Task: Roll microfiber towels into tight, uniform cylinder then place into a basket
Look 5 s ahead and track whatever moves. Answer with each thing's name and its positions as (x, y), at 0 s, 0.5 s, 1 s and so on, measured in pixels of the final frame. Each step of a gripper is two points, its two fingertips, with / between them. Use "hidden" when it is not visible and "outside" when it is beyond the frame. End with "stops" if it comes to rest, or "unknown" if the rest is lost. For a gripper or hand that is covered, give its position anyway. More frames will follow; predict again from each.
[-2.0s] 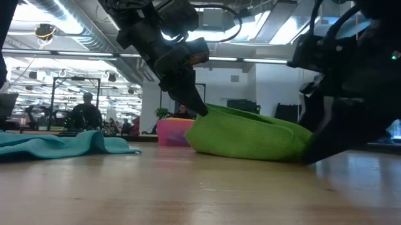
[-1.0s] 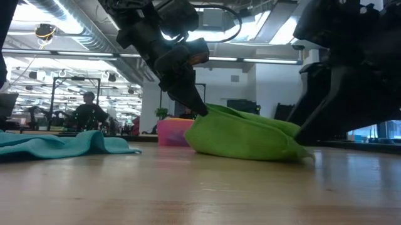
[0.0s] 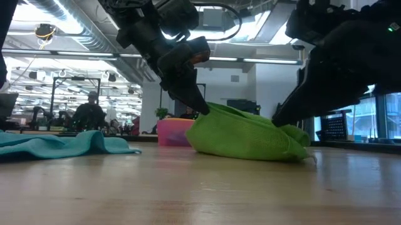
green microfiber towel: (246, 134) (246, 134) (249, 132) (252, 129) (257, 127) (276, 126) (249, 131) (256, 136) (256, 136) (264, 139) (272, 142)
robot's left gripper: (207, 113)/(207, 113) (209, 112)/(209, 112) (209, 112)/(209, 112) (209, 111)/(209, 111) (179, 106)/(179, 106) (158, 39)/(158, 39) (171, 53)/(167, 49) (169, 83)/(152, 65) (159, 128)/(155, 106) (166, 151)/(166, 132) (183, 162)/(183, 148)
robot's right gripper: (275, 124)/(275, 120) (270, 129)/(269, 124) (277, 153)/(276, 143) (299, 162)/(299, 161) (327, 116)/(326, 116) (358, 90)/(356, 91) (291, 102)/(291, 102) (285, 109)/(284, 110) (283, 109)/(283, 110) (284, 109)/(284, 110) (289, 111)/(288, 111)

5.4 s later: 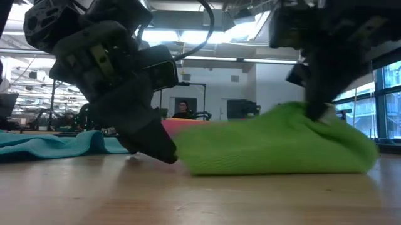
green microfiber towel: (279, 145) (293, 144) (301, 144) (300, 145) (298, 146) (288, 137) (258, 121) (256, 128) (254, 127) (252, 92) (211, 84)
robot's left gripper: (176, 161)/(173, 154) (180, 138)/(179, 136) (194, 151)/(193, 137) (213, 160)/(214, 144) (201, 159)/(199, 151) (190, 110)/(190, 110) (198, 58)/(198, 58) (208, 82)/(208, 82) (207, 104)/(207, 104) (187, 22)/(187, 22) (188, 7)/(188, 7)
robot's right gripper: (310, 119)/(310, 119) (339, 117)/(338, 118) (338, 117)/(337, 118) (337, 117)/(336, 117) (337, 117)/(336, 118) (337, 117)/(336, 118) (309, 110)/(308, 110) (295, 125)/(294, 125) (300, 131)/(300, 131) (317, 72)/(315, 73) (271, 37)/(271, 37)

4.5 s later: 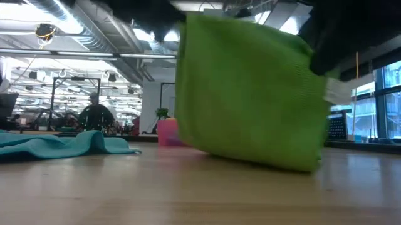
green microfiber towel: (252, 92) (211, 84) (221, 83) (230, 82) (243, 90) (260, 110) (277, 130) (289, 142) (293, 151) stops
robot's left gripper: (187, 22)/(187, 22) (188, 7)/(188, 7) outside (189, 2)/(189, 2) (153, 11)/(153, 11) (156, 79)/(156, 79) (167, 68)/(167, 68) (174, 72)/(174, 72) (176, 69)/(176, 69) (195, 64)/(195, 64) (252, 31)/(252, 31)
robot's right gripper: (317, 72)/(315, 73) (271, 37)/(271, 37) (253, 11)/(253, 11) (261, 22)/(261, 22) (304, 3)/(303, 4) (357, 87)/(355, 88) (277, 76)/(277, 76) (299, 113)/(299, 114) (306, 120)/(305, 119) (297, 103)/(293, 106) (269, 90)/(268, 92)

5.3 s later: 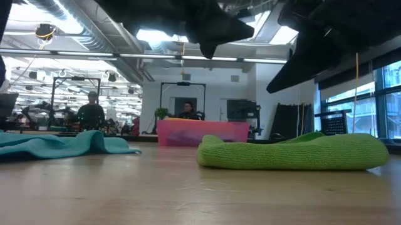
green microfiber towel: (293, 153) (293, 153) (293, 153) (293, 153) (293, 153) (293, 154) (293, 155) (292, 155) (290, 155) (287, 154) (283, 151)
robot's left gripper: (253, 32)/(253, 32) (253, 33)/(253, 33) (251, 39)/(252, 33) (227, 75)/(224, 70) (223, 129)/(213, 134) (222, 142)/(209, 154) (227, 159)/(216, 175) (225, 162)/(215, 177) (224, 167)/(216, 177) (222, 170)/(222, 171) (228, 155)/(228, 155)
robot's right gripper: (270, 89)/(269, 91) (272, 87)/(270, 89) (273, 88)/(271, 89) (320, 87)/(308, 92) (367, 102)/(328, 109) (375, 169)/(331, 156) (368, 184)/(328, 167) (363, 184)/(329, 168) (351, 179)/(325, 166) (346, 173)/(320, 160) (329, 111)/(307, 106)

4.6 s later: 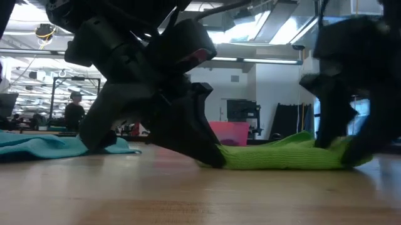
green microfiber towel: (285, 154) (283, 150) (279, 142) (279, 142) (278, 142) (277, 142) (271, 144) (262, 142) (248, 133) (242, 129) (238, 141)
robot's left gripper: (223, 166)/(223, 167) (233, 148)/(233, 148) (236, 123)/(236, 123) (223, 123)/(223, 123) (224, 121)/(224, 121) (223, 120)/(223, 120) (220, 115)/(220, 115) (195, 139)/(195, 139) (175, 120)/(175, 120) (167, 113)/(167, 113) (171, 143)/(171, 143)
robot's right gripper: (346, 164)/(319, 152) (331, 113)/(309, 107) (337, 123)/(317, 115) (363, 146)/(332, 136) (384, 174)/(330, 146) (362, 180)/(325, 151) (348, 173)/(324, 152) (332, 160)/(331, 159) (319, 121)/(319, 121) (315, 126)/(314, 126) (300, 141)/(300, 141)

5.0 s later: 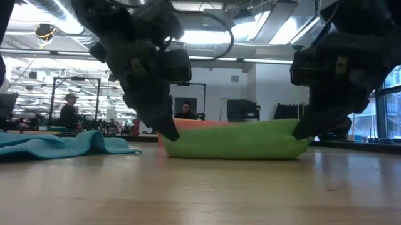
green microfiber towel: (238, 141) (244, 129) (241, 132) (238, 135) (236, 138) (236, 139) (232, 137) (235, 139) (240, 141) stops
robot's left gripper: (171, 143)/(171, 143) (173, 115)/(173, 115) (178, 120)/(178, 120) (179, 121)/(177, 119) (184, 118)/(181, 116) (200, 92)/(198, 88) (219, 97)/(213, 105) (223, 139)/(221, 148) (223, 162)/(221, 170) (223, 163)/(221, 170) (226, 160)/(225, 167)
robot's right gripper: (300, 141)/(300, 141) (312, 116)/(312, 117) (297, 138)/(297, 138) (297, 138)/(297, 138) (291, 137)/(291, 138) (291, 140)/(291, 140) (283, 133)/(284, 133) (285, 135)/(285, 136) (274, 114)/(274, 121) (262, 69)/(258, 75) (251, 126)/(252, 122)

